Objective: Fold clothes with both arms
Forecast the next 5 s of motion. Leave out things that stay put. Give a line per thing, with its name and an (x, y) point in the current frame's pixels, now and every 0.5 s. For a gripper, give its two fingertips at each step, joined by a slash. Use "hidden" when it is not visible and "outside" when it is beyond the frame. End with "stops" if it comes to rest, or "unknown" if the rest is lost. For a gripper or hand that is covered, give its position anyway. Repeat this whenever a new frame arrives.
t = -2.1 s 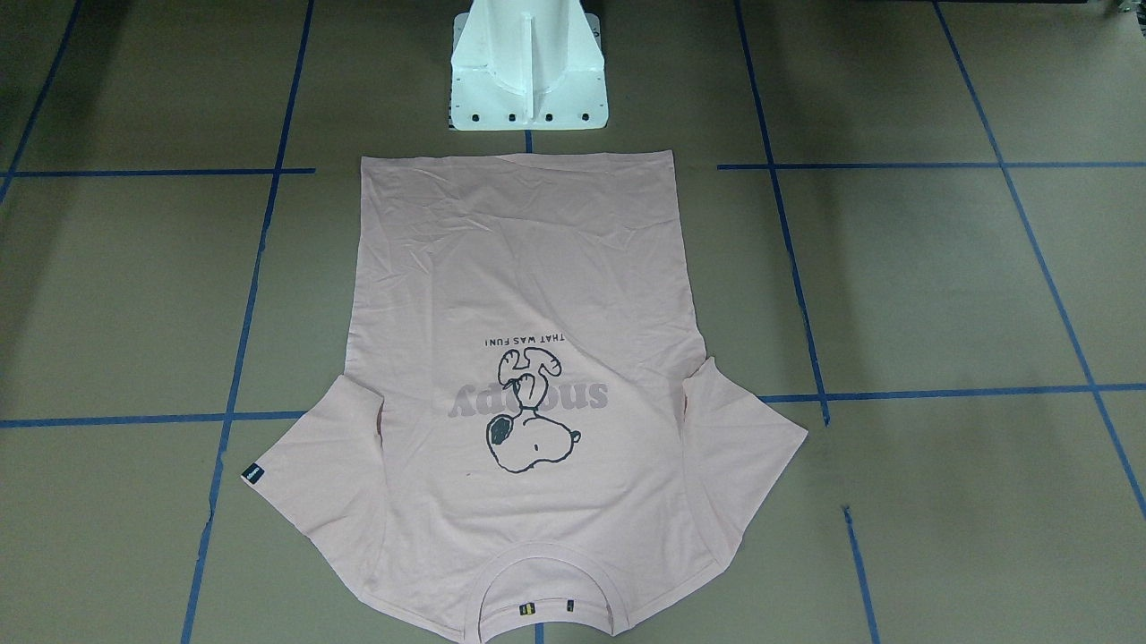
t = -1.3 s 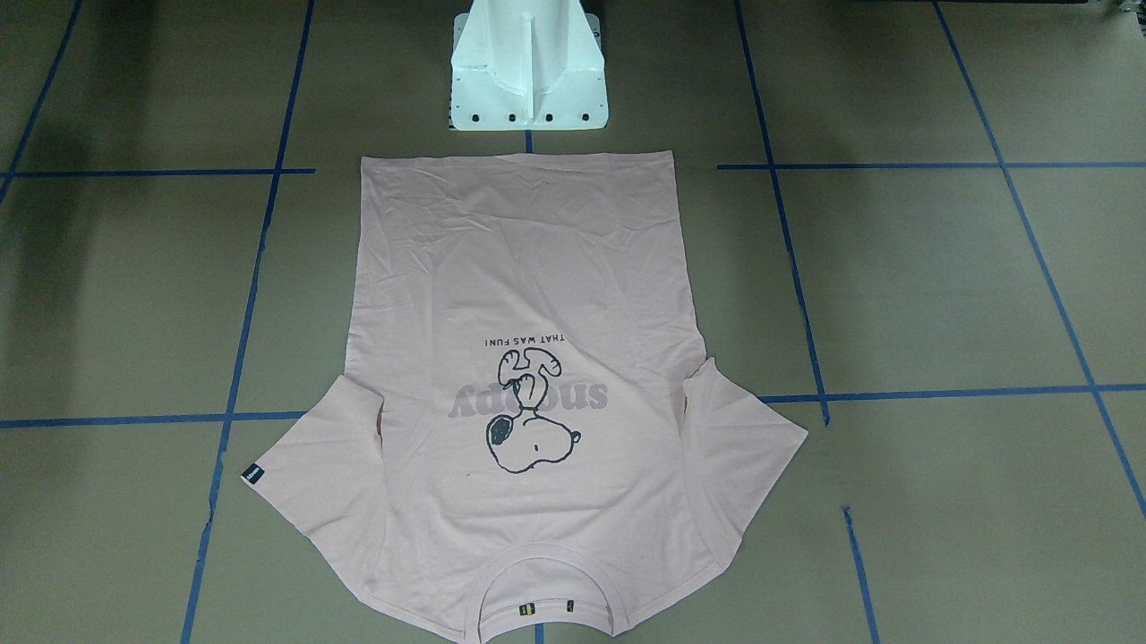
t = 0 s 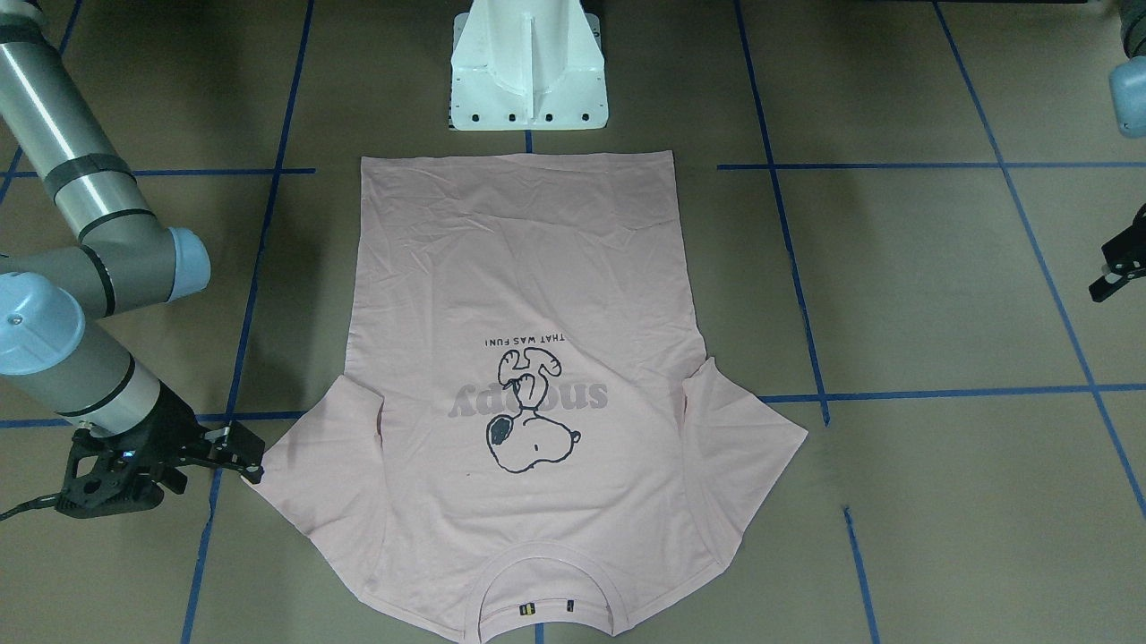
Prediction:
robot's left gripper: outside/(1097, 298) outside/(1096, 301) outside/(1096, 301) outside/(1096, 301) outside/(1096, 301) outside/(1097, 301) outside/(1098, 301) outside/(1099, 302) (1119, 339)/(1041, 320) (936, 366)/(869, 363) (849, 405)/(786, 409)
robot's right gripper: (255, 481)/(184, 491) (288, 469)/(219, 479) (289, 472)/(227, 480) (276, 475)/(240, 480) (270, 481)/(269, 481) (359, 462)/(358, 463) (455, 460)/(454, 460) (489, 463)/(459, 473) (501, 439)/(430, 451) (416, 398)/(334, 394) (301, 371)/(211, 380)

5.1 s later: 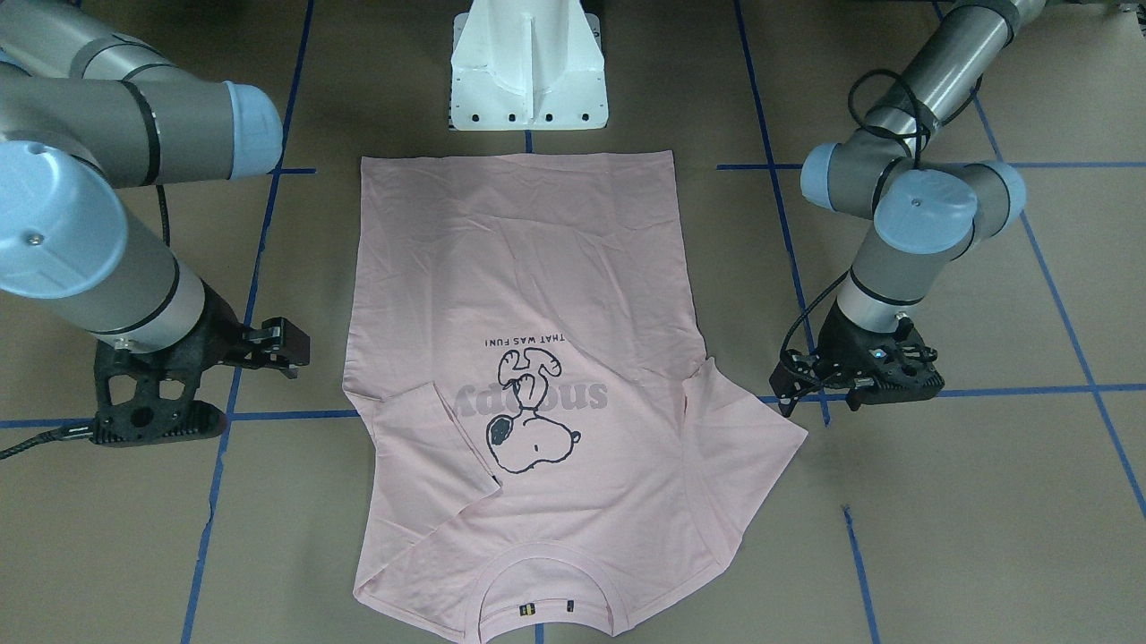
robot's left gripper: (847, 408)/(785, 413) (844, 424)/(784, 427) (832, 422)/(773, 425) (823, 424)/(768, 426) (807, 430)/(771, 432) (782, 434)/(782, 434) (725, 445)/(724, 445) (617, 459)/(616, 459) (596, 452)/(577, 456) (628, 425)/(561, 433) (703, 346)/(635, 345)
robot's right gripper: (293, 371)/(204, 380) (272, 373)/(185, 384) (273, 373)/(186, 384) (271, 373)/(185, 384) (272, 372)/(185, 384) (270, 373)/(183, 384) (266, 374)/(179, 385) (260, 375)/(173, 385) (256, 375)/(170, 386) (252, 365)/(166, 374) (289, 300)/(216, 304)

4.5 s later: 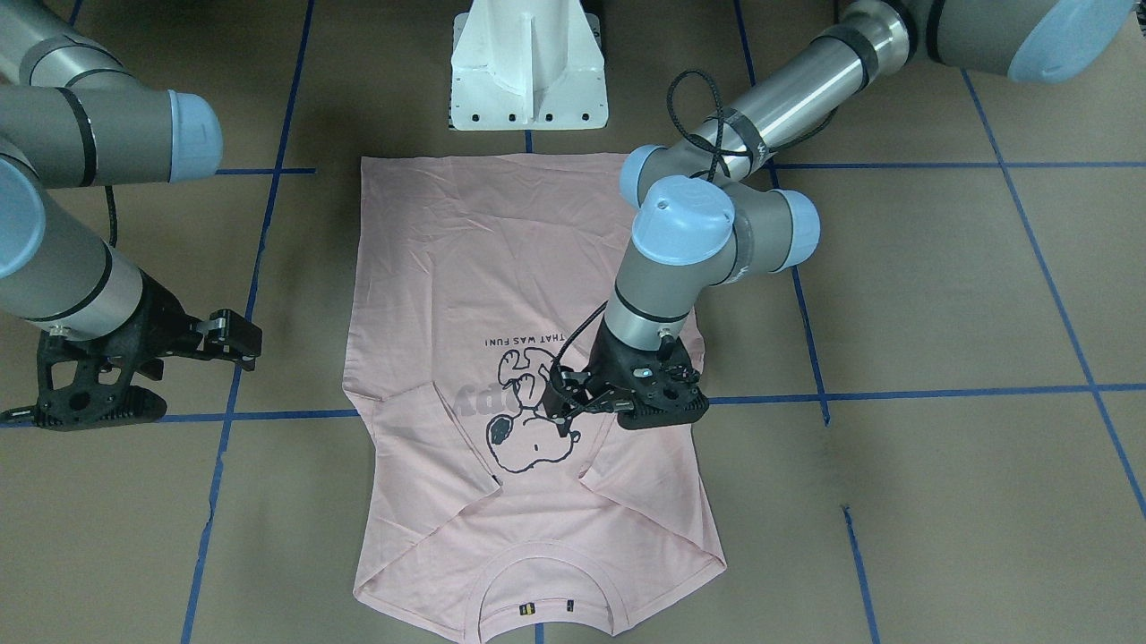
robot's left gripper: (627, 426)/(560, 433) (702, 346)/(635, 346) (748, 300)/(681, 295) (759, 293)/(692, 289) (763, 292)/(696, 288) (760, 285)/(693, 280) (760, 284)/(693, 279) (760, 285)/(693, 280) (743, 259)/(683, 262) (692, 182)/(644, 196) (681, 151)/(639, 169)
robot's right gripper: (252, 365)/(166, 375) (288, 300)/(216, 305) (355, 214)/(294, 214) (396, 176)/(341, 173) (397, 175)/(343, 171) (396, 171)/(345, 167) (389, 169)/(354, 166) (375, 169)/(374, 169) stops

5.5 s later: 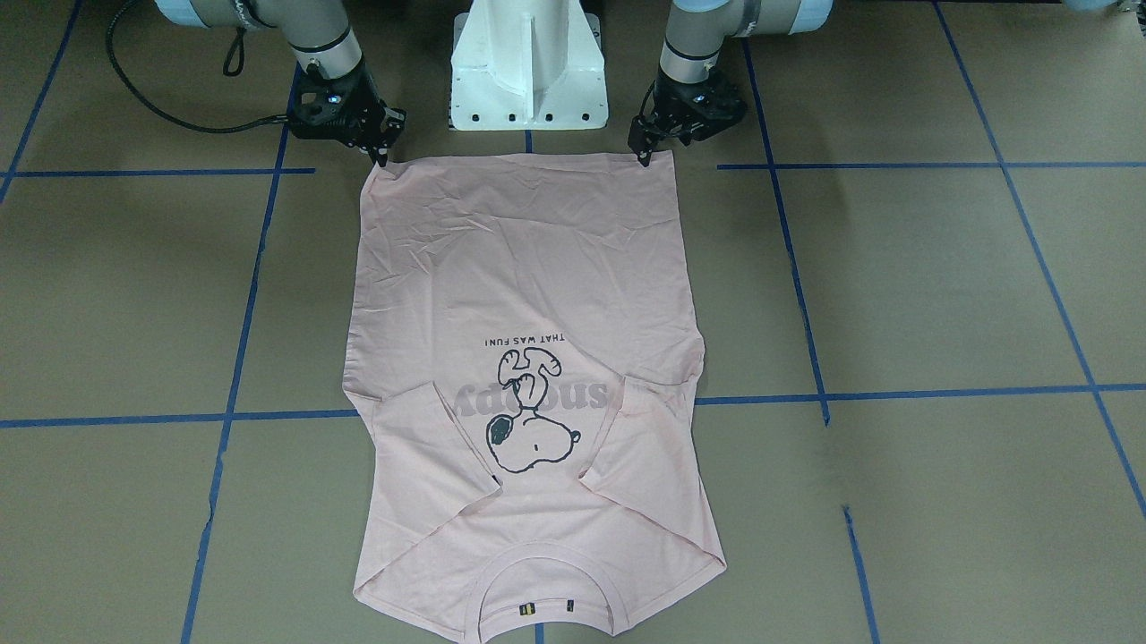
pink Snoopy T-shirt: (528, 392) (528, 392) (528, 392) (528, 391) (528, 388) (526, 350) (525, 332) (526, 346) (526, 359) (527, 370) (528, 380)
robot's left gripper: (682, 145)/(643, 164) (683, 147)/(646, 166) (680, 152)/(653, 167) (670, 162)/(669, 162) (665, 151)/(664, 151) (674, 126)/(674, 127) (680, 69)/(679, 70) (676, 73)/(675, 73) (695, 163)/(694, 163) (733, 286)/(732, 286) (748, 389)/(747, 390)
robot's right gripper: (383, 165)/(382, 165) (382, 165)/(381, 165) (381, 166)/(380, 166) (379, 166)/(378, 166) (376, 164)/(375, 164) (363, 129)/(362, 129) (361, 57)/(360, 57) (368, 99)/(367, 99) (361, 227)/(360, 227) (340, 354)/(339, 354) (344, 438)/(342, 438)

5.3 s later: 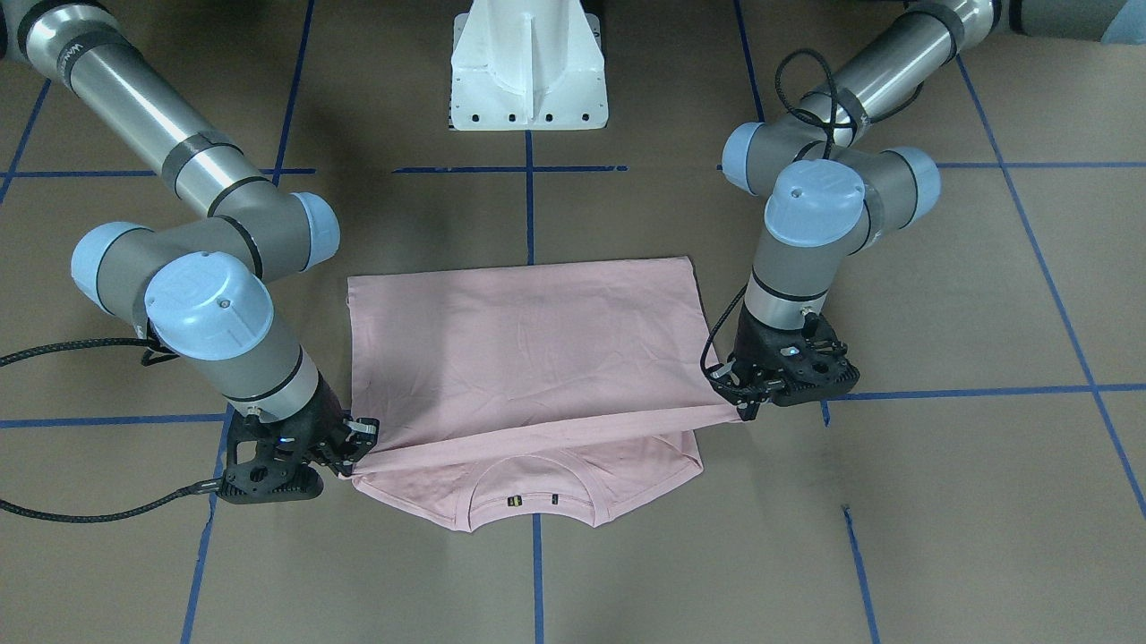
robot's left gripper: (745, 416)/(744, 416) (737, 440)/(736, 440) (730, 448)/(729, 449) (725, 449)/(725, 449) (738, 441)/(698, 450) (735, 401)/(670, 410) (727, 375)/(661, 384) (724, 364)/(659, 373) (720, 359)/(655, 367) (718, 354)/(653, 361) (712, 350)/(647, 356)
robot's right gripper: (349, 470)/(347, 470) (342, 482)/(341, 482) (337, 489)/(336, 489) (342, 489)/(341, 489) (361, 481)/(317, 485) (369, 405)/(305, 405) (377, 336)/(318, 332) (385, 319)/(326, 314) (391, 307)/(333, 303) (375, 295)/(350, 294) (349, 283)/(349, 283)

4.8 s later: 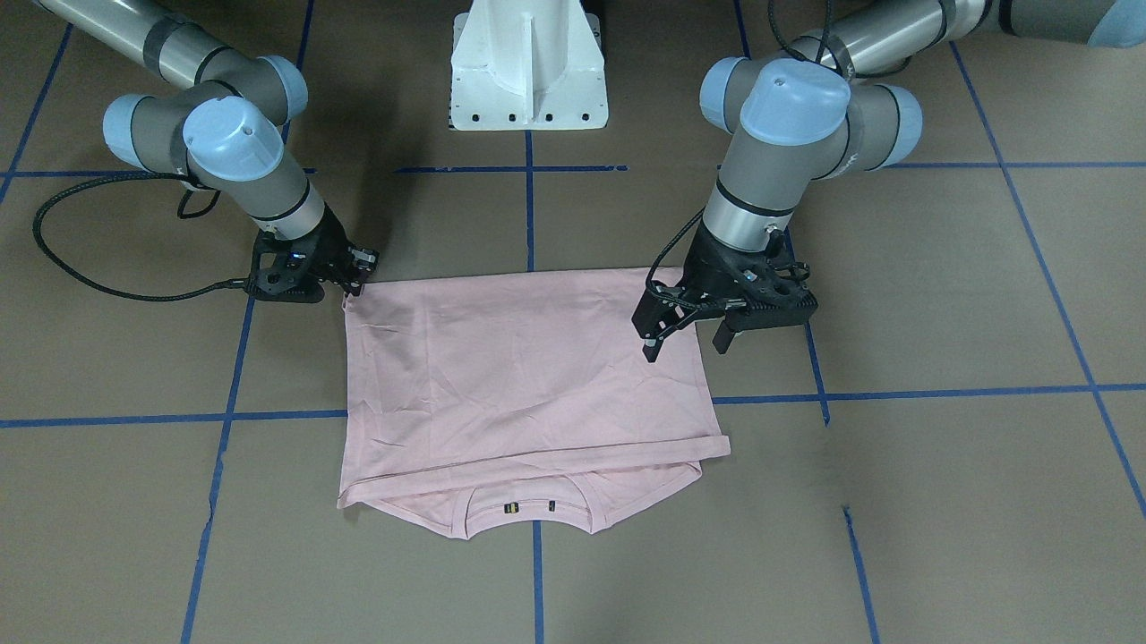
pink Snoopy T-shirt: (526, 395) (490, 346) (453, 297) (417, 248) stops
robot's left gripper: (715, 352)/(650, 359) (708, 345)/(643, 350) (699, 338)/(633, 342) (681, 326)/(617, 331) (629, 260)/(577, 277) (606, 191)/(563, 216) (605, 190)/(563, 215) (606, 198)/(566, 222) (606, 206)/(570, 228) (606, 213)/(573, 233) (588, 224)/(584, 226)
robot's right gripper: (359, 293)/(356, 292) (344, 250)/(344, 250) (331, 144)/(330, 144) (345, 78)/(327, 81) (363, 106)/(310, 112) (348, 137)/(291, 142) (343, 143)/(286, 148) (342, 145)/(285, 149) stops

